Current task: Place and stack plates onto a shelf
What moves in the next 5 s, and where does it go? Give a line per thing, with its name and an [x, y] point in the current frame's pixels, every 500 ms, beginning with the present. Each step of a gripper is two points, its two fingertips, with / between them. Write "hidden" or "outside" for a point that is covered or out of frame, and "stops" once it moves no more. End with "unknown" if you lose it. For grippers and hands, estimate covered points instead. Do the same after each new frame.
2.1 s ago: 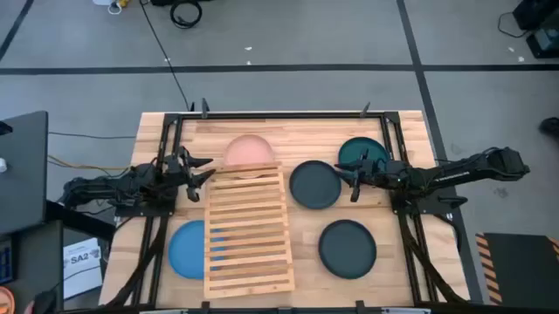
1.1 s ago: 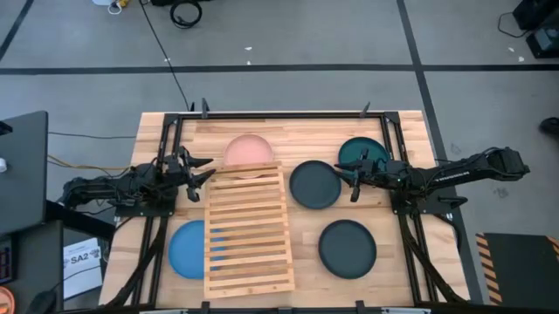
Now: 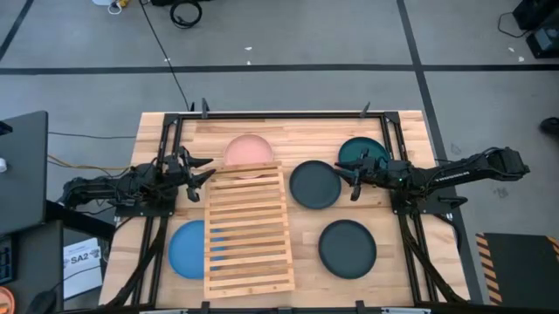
robot's right gripper: [333, 168]/[335, 163] [333, 145]/[336, 140] [340, 151]/[343, 147] [342, 166]/[346, 162] [342, 174]/[345, 170] [343, 178]/[346, 174] [345, 179]/[348, 175] [346, 178]/[348, 175] [347, 174]/[348, 174] stops

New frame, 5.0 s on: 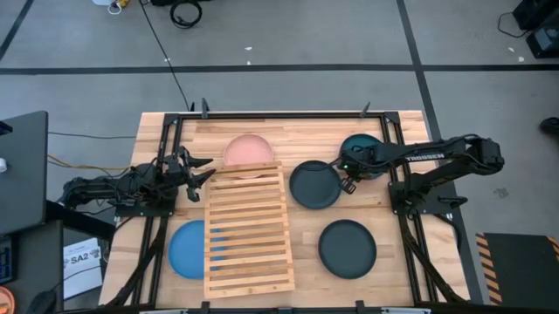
teal plate: [362, 156] [359, 150] [339, 121] [298, 112] [262, 141] [250, 173] [247, 184] [248, 187] stops
robot's right gripper: [351, 173]/[351, 173] [349, 170]/[349, 169] [333, 146]/[333, 146] [301, 136]/[301, 136] [274, 174]/[274, 174] [273, 204]/[273, 204] [272, 211]/[272, 211] stops

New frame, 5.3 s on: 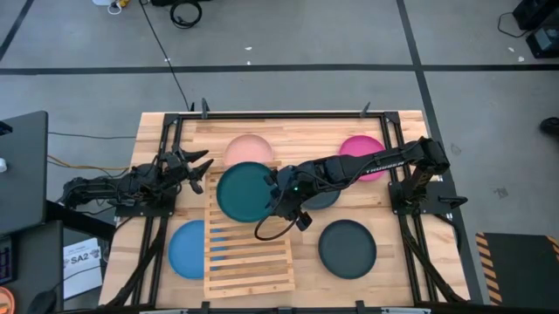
robot's left gripper: [209, 152]/[214, 159] [209, 152]/[214, 159] [203, 146]/[207, 154] [198, 166]/[200, 173] [187, 203]/[190, 209] [179, 215]/[182, 222] [165, 229]/[170, 237] [168, 234]/[173, 242] [168, 232]/[174, 240] [172, 237]/[177, 243] [173, 239]/[175, 242]
robot's right gripper: [271, 216]/[267, 209] [272, 215]/[267, 208] [311, 201]/[307, 192] [328, 179]/[328, 170] stops

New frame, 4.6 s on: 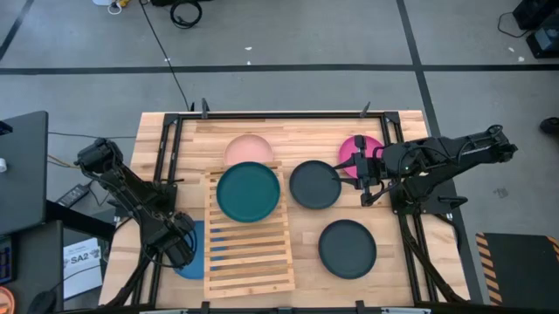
blue plate: [197, 249] [192, 258] [188, 262] [186, 262] [183, 263] [179, 263] [174, 263] [165, 265] [153, 272] [162, 278] [193, 279]
robot's left gripper: [172, 237]/[177, 243] [172, 240]/[174, 242] [171, 242]/[171, 242] [166, 242]/[166, 242] [160, 244]/[160, 244] [154, 246]/[155, 246] [146, 248]/[146, 248] [139, 248]/[139, 248] [129, 252]/[129, 252] [147, 258]/[147, 258] [171, 270]/[171, 270]

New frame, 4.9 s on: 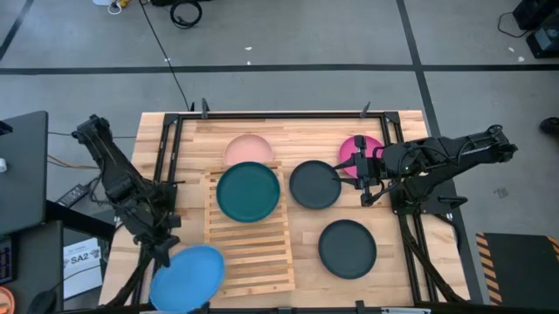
blue plate: [187, 279] [218, 277] [236, 258] [234, 257] [237, 258] [241, 259] stops
robot's left gripper: [167, 267]/[167, 267] [195, 271]/[195, 271] [210, 259]/[210, 259] [208, 256]/[208, 256] [208, 257]/[209, 256] [209, 257]/[210, 257] [208, 258]/[212, 257] [202, 266]/[206, 266] [207, 241]/[208, 240] [207, 168]/[207, 169] [203, 134]/[205, 137]

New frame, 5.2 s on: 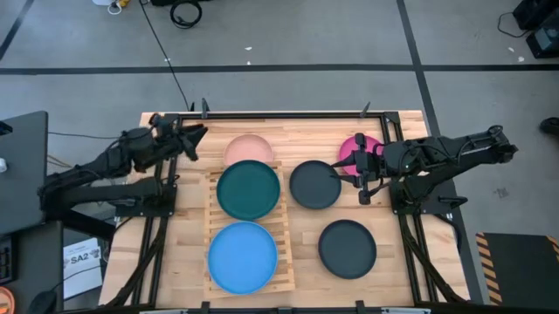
robot's left gripper: [205, 125]/[208, 128] [208, 109]/[212, 112] [206, 108]/[211, 112] [217, 113]/[221, 116] [221, 119]/[225, 123] [217, 136]/[221, 139] [215, 146]/[219, 148] [220, 144]/[223, 146] [226, 147]/[229, 149] stops
robot's right gripper: [331, 176]/[330, 167] [328, 166]/[328, 158] [327, 156]/[328, 148] [327, 147]/[329, 140] [326, 150]/[328, 142] [327, 155]/[329, 148] stops

